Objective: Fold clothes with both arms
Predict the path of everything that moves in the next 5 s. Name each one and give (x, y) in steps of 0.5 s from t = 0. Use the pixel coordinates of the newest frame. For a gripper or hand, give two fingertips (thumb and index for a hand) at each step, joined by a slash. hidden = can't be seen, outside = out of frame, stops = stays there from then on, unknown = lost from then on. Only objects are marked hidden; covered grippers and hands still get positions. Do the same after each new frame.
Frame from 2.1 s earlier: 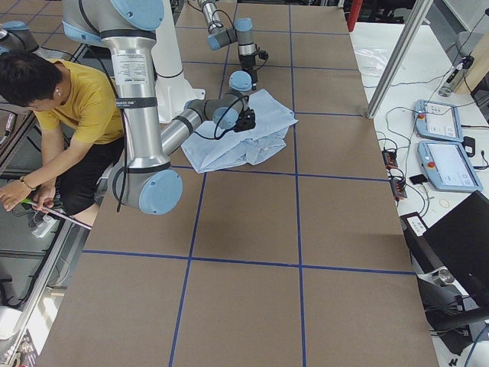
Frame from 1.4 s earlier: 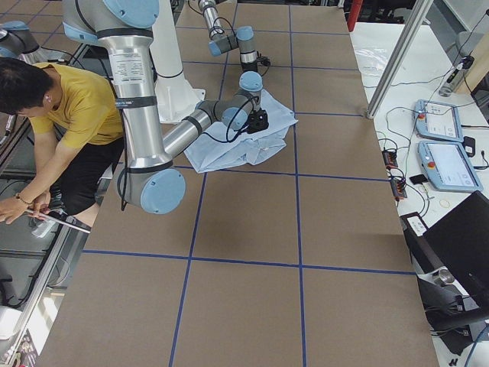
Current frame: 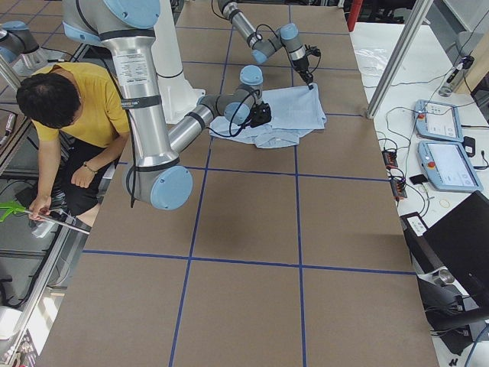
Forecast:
green-handled reacher tool: (55, 221) (55, 221) (55, 222) (55, 222) (55, 220) (55, 211) (55, 202) (57, 197) (59, 192) (74, 177) (86, 165)
hand on the left: (44, 213)/(34, 219) (45, 214)/(35, 219) (45, 214)/(36, 219) (46, 214)/(36, 220) (46, 213)/(36, 219) (49, 205)/(39, 210) (50, 196)/(39, 201) (40, 184)/(30, 188) (33, 171)/(23, 175) (60, 149)/(55, 155) (83, 131)/(83, 138)
hand on the right: (74, 177)/(74, 183) (73, 176)/(73, 182) (72, 174)/(72, 180) (71, 174)/(71, 180) (71, 174)/(72, 181) (72, 175)/(72, 182) (73, 180)/(74, 187) (77, 193)/(80, 200) (81, 205)/(87, 211) (86, 196)/(91, 202) (91, 189)/(95, 195)
robot's left gripper: (311, 88)/(312, 88) (323, 88)/(324, 88) (308, 76)/(312, 79) (299, 65)/(303, 66) (296, 61)/(300, 63) (296, 61)/(300, 63) (296, 61)/(300, 63) (296, 60)/(300, 61) (296, 58)/(300, 59) (292, 53)/(295, 54) (291, 52)/(294, 53)
robot's right gripper: (263, 121)/(245, 127) (266, 111)/(250, 120) (254, 106)/(240, 116) (236, 109)/(232, 122) (232, 113)/(235, 124) (234, 114)/(238, 124) (236, 119)/(241, 128) (237, 129)/(241, 139) (231, 133)/(235, 144) (241, 121)/(245, 131) (253, 120)/(257, 129)

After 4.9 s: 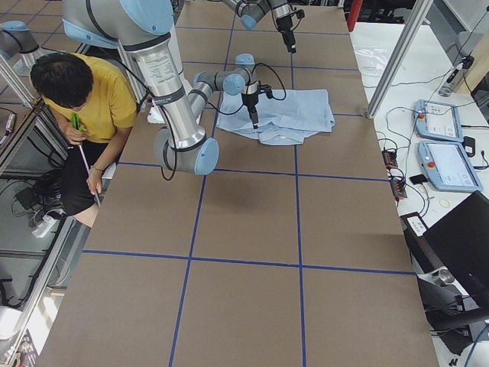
green-handled reacher tool: (86, 165) (87, 167) (88, 169) (89, 170) (88, 170) (88, 170) (84, 172) (80, 175) (78, 166) (77, 156) (76, 148)
hand on the left: (83, 131)/(83, 138) (84, 130)/(83, 138) (85, 129)/(84, 137) (85, 128)/(85, 137) (85, 128)/(84, 137) (85, 128)/(84, 137) (78, 132)/(74, 140) (70, 137)/(60, 144) (72, 138)/(64, 145) (75, 138)/(69, 146) (78, 138)/(74, 147)
hand on the right: (91, 189)/(96, 195) (90, 189)/(95, 196) (90, 189)/(94, 196) (89, 190)/(93, 196) (89, 190)/(93, 196) (89, 190)/(93, 196) (84, 185)/(87, 193) (78, 180)/(80, 188) (77, 165)/(78, 168) (78, 149)/(76, 146) (78, 135)/(75, 128)
robot's right gripper: (252, 119)/(255, 129) (263, 126)/(267, 136) (264, 137)/(268, 148) (255, 129)/(253, 140) (240, 118)/(230, 128) (235, 116)/(220, 122) (233, 117)/(218, 122) (230, 119)/(216, 124) (230, 121)/(217, 126) (227, 123)/(221, 125) (226, 123)/(225, 123)

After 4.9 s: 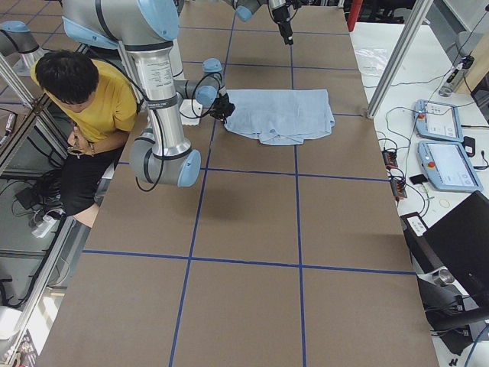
light blue shirt: (278, 115) (278, 115) (278, 115) (278, 115) (278, 115) (277, 115) (277, 115) (277, 115) (277, 115) (274, 113) (269, 111)
hand on the left: (78, 138)/(74, 147) (80, 137)/(79, 146) (86, 135)/(88, 144) (86, 135)/(89, 144) (77, 141)/(75, 149) (68, 147)/(62, 154) (68, 143)/(63, 151) (67, 140)/(64, 148) (72, 137)/(70, 143) (77, 134)/(73, 141) (77, 134)/(73, 141)
hand on the right: (78, 135)/(75, 128) (79, 136)/(76, 128) (81, 137)/(74, 130) (81, 137)/(74, 130) (72, 139)/(65, 139) (63, 141)/(57, 148) (65, 140)/(59, 142) (67, 138)/(60, 136) (73, 139)/(67, 135) stops
robot's left gripper: (288, 44)/(291, 45) (275, 49)/(281, 49) (244, 65)/(250, 67) (230, 75)/(237, 78) (225, 83)/(231, 86) (225, 89)/(230, 92) (225, 91)/(230, 94) (224, 91)/(228, 94) (225, 93)/(226, 94) (223, 85)/(223, 86) (220, 66)/(220, 66)
robot's right gripper: (226, 123)/(225, 123) (225, 121)/(225, 121) (224, 121)/(224, 121) (223, 120)/(223, 121) (223, 121)/(223, 121) (223, 120)/(222, 121) (223, 120)/(222, 120) (222, 119)/(222, 119) (222, 118)/(222, 118) (219, 115)/(219, 115) (215, 104)/(215, 104)

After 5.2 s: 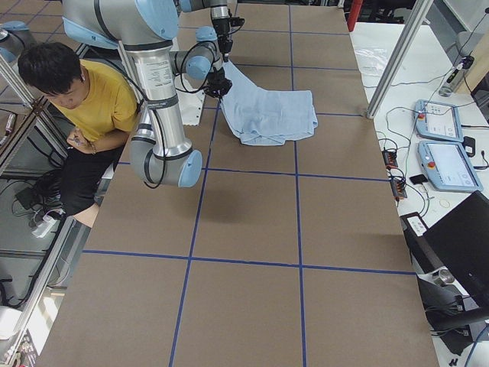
light blue shirt: (267, 110) (275, 112) (283, 114) (286, 115) (289, 115) stops
hand on the left: (77, 134)/(73, 141) (75, 132)/(72, 139) (74, 130)/(70, 137) (73, 130)/(70, 137) (73, 130)/(70, 137) (73, 129)/(69, 136) (72, 126)/(67, 132) (67, 117)/(64, 124) outside outside outside
hand on the right: (76, 138)/(68, 138) (74, 137)/(66, 137) (72, 136)/(65, 137) (72, 136)/(64, 137) (72, 136)/(64, 137) (73, 144)/(67, 147) (77, 169)/(75, 176) outside outside outside outside
robot's left gripper: (227, 63)/(227, 63) (258, 68)/(258, 68) (287, 77)/(287, 77) (307, 82)/(307, 82) (313, 84)/(313, 84) (318, 75)/(322, 76) (317, 52)/(318, 55) (311, 21)/(309, 25) outside outside outside
robot's right gripper: (223, 102)/(222, 102) (257, 101)/(257, 101) (291, 108)/(291, 108) (311, 114)/(311, 115) (317, 119)/(315, 120) (330, 122)/(318, 130) (331, 152)/(318, 165) (318, 195)/(312, 215) (302, 229)/(299, 255) (293, 238)/(293, 265) (290, 232)/(292, 258)

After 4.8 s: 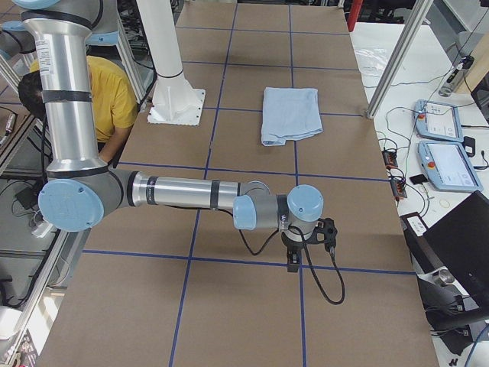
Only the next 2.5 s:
robot's right gripper: (290, 239)/(291, 265) (287, 220)/(290, 246) (280, 213)/(283, 237) (278, 210)/(282, 234) (276, 209)/(279, 233) (273, 214)/(275, 238)

